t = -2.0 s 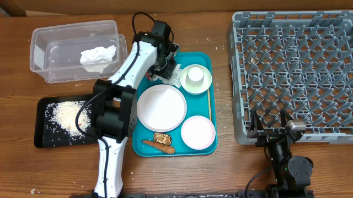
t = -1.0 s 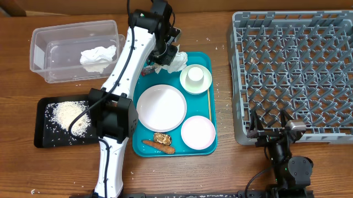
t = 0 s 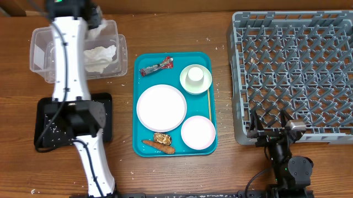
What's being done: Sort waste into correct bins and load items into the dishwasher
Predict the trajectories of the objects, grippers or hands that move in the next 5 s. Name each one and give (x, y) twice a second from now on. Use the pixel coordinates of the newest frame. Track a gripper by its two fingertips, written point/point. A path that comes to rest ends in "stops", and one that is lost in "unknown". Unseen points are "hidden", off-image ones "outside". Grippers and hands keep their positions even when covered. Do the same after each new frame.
crumpled white napkin: (94, 28) (89, 55) stops
red wrapper: (157, 67) (157, 67) (157, 67) (157, 67) (156, 66) (152, 62) hidden hidden (51, 62) stops
robot's left gripper: (77, 27)/(88, 23) (94, 49)/(117, 41) (151, 53)/(170, 61) (147, 65)/(161, 74) (149, 68)/(159, 74) (151, 53)/(151, 53) (95, 16)/(95, 16) (58, 48)/(83, 34) (141, 44)/(164, 47) (146, 42)/(172, 47) (83, 56)/(108, 42)

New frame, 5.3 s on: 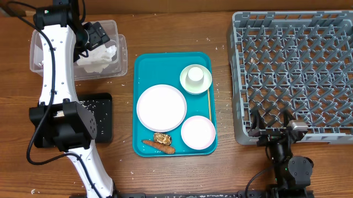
robot's left gripper: (81, 57)/(105, 42) (72, 55)/(97, 41) stops
robot's right gripper: (256, 110)/(284, 110) (260, 105)/(289, 103) (280, 121)/(301, 104) (261, 68)/(290, 56) (192, 49)/(219, 41) (176, 71)/(199, 64) (181, 76)/(204, 70) (184, 75)/(207, 72) (186, 76)/(207, 74) (184, 79)/(203, 77) (187, 80)/(203, 78)

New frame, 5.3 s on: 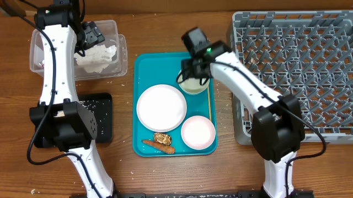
white cup: (194, 75) (278, 62) (347, 54) (349, 67) (343, 76) stops
pale green bowl: (194, 79) (194, 79) (194, 79) (194, 79) (194, 79) (194, 79) (194, 79) (194, 79) (192, 79) (195, 62) (241, 33)
robot's right gripper: (187, 73)/(204, 71) (261, 26)/(280, 32) outside outside (349, 50)/outside (256, 21)/(280, 27) (174, 57)/(196, 59) (165, 74)/(184, 75) (175, 76)/(182, 77) (179, 66)/(179, 66) (228, 24)/(228, 24)

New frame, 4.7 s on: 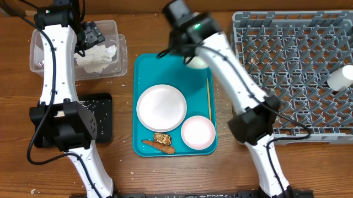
pale green bowl: (196, 56) (271, 19) (301, 20) (300, 27) (310, 30) (312, 40) (309, 43) stops
robot's right gripper: (186, 49)/(186, 49) (266, 9)/(266, 9) (299, 12)/(299, 12) (303, 17)/(303, 17) (319, 19)/(319, 21) (344, 27)/(345, 36) outside (311, 23)/(311, 23) (319, 35)/(319, 35) (325, 40)/(325, 40) (319, 31)/(319, 31)

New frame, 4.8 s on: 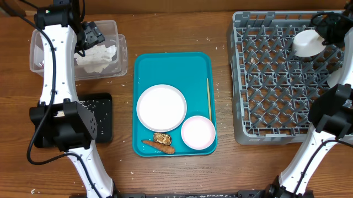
large pale pink plate: (162, 108) (162, 108) (162, 108) (162, 108) (162, 108) (162, 108) (162, 108) (162, 108) (166, 88) (239, 35) (287, 22)
robot's right gripper: (323, 31)/(323, 31) (318, 35)/(318, 35) (327, 40)/(327, 40) (324, 34)/(325, 35) (239, 33)/(253, 36) (177, 73)/(201, 67) (174, 93)/(186, 89) (181, 99)/(186, 98) (187, 86)/(187, 86) (263, 33)/(263, 33) (340, 24)/(340, 24)

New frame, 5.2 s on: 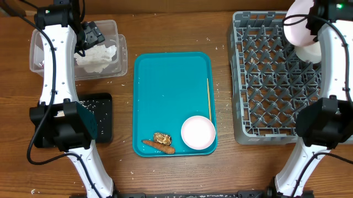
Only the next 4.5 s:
large pale pink plate: (302, 21) (299, 30) (295, 38) stops
small pink bowl: (198, 133) (198, 133) (198, 133) (198, 133) (198, 133) (198, 133) (198, 133) (199, 133) (196, 125) (243, 85)
robot's right gripper: (337, 24)/(337, 24) (332, 31)/(332, 31) (297, 34)/(318, 33) (243, 48)/(266, 52) (183, 96)/(206, 92) (173, 126)/(191, 125) (179, 131)/(195, 132) (183, 135)/(187, 136) (181, 128)/(181, 128) (239, 80)/(239, 80)

